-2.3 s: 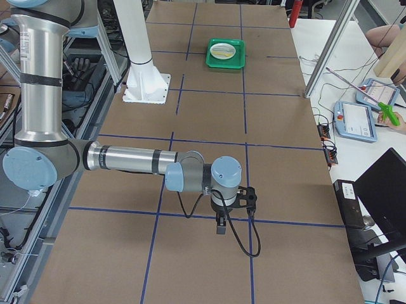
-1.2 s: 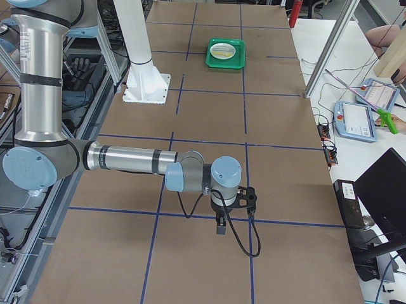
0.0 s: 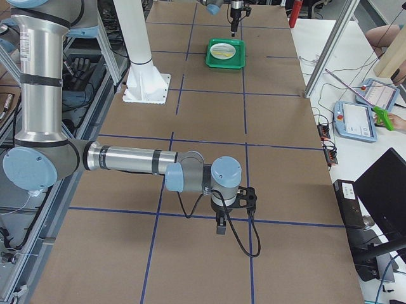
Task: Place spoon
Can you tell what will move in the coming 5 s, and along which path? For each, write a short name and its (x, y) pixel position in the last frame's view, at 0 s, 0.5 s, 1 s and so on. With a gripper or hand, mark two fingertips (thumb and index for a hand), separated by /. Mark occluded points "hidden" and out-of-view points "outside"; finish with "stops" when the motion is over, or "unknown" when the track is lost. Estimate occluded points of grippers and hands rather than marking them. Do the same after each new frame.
robot's left gripper: (234, 38)/(231, 43) (229, 48)/(226, 52) (226, 51)/(223, 56) (224, 54)/(221, 58) (223, 55)/(221, 58) (223, 55)/(221, 58) (222, 56)/(222, 57) (222, 54)/(221, 55) (223, 58)/(223, 59) (224, 63)/(224, 64) (224, 64)/(224, 65)

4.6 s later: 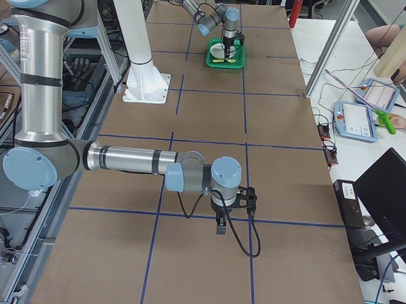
green-handled reacher stick: (363, 100) (366, 98) (369, 97) (371, 96) (370, 97) (369, 97) (370, 96) (369, 96) stops
human hand: (384, 115)/(376, 122) (390, 112)/(381, 121) (395, 109)/(385, 120) (398, 107)/(388, 118) (396, 109)/(387, 119) (395, 110)/(386, 121) (396, 107)/(386, 117) (394, 108)/(384, 116) (390, 112)/(381, 117) stops
robot's left gripper: (224, 63)/(224, 64) (224, 64)/(224, 65) (224, 64)/(224, 66) (231, 57)/(231, 59) (243, 31)/(243, 33) (241, 1)/(240, 4) outside outside outside stops

